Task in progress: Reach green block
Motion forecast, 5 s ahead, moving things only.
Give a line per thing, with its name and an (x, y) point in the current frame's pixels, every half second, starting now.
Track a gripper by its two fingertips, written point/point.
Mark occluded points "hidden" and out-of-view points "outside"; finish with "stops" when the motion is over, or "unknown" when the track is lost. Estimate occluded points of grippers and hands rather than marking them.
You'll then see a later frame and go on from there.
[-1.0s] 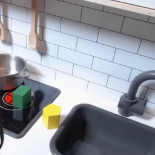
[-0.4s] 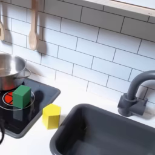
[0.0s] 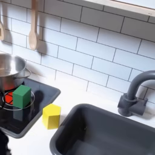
gripper: outside outside/(5, 133) outside/(12, 112) outside/(21, 100) (7, 86)/(28, 92) (10, 83)/(30, 89) (10, 83)/(29, 89) (9, 86)/(28, 92) (8, 90)/(25, 96) (9, 95)/(26, 101) (12, 96)/(28, 102)

